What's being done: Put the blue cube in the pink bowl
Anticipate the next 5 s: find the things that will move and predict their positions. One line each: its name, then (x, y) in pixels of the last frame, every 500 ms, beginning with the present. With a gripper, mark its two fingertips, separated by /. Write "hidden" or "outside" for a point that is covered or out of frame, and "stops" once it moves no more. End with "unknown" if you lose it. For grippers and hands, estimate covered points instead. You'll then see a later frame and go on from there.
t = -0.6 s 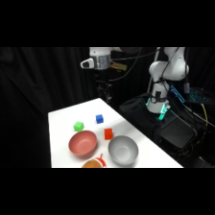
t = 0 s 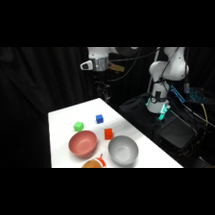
blue cube: (99, 119) (99, 119) (99, 119) (99, 119) (99, 119) (99, 119) (99, 118) (99, 116) (99, 113) (98, 107) (97, 102)
gripper: (100, 95)/(107, 101) (98, 93)/(103, 99) (97, 96)/(101, 101) (98, 103)/(101, 108) (98, 108)/(101, 114) (100, 113)/(103, 119) (100, 116)/(102, 122) (99, 118)/(100, 122) (99, 115)/(100, 118) (99, 107)/(100, 110) (98, 102)/(100, 105)

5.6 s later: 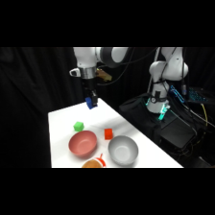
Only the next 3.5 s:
blue cube: (91, 103) (82, 108) (76, 117) (76, 128) (81, 139) (85, 147) stops
gripper: (92, 102)/(94, 106) (83, 108)/(86, 112) (76, 115)/(79, 120) (77, 126)/(80, 131) (81, 137)/(84, 142) (81, 137)/(86, 146) (81, 135)/(87, 144) (82, 123)/(89, 132)

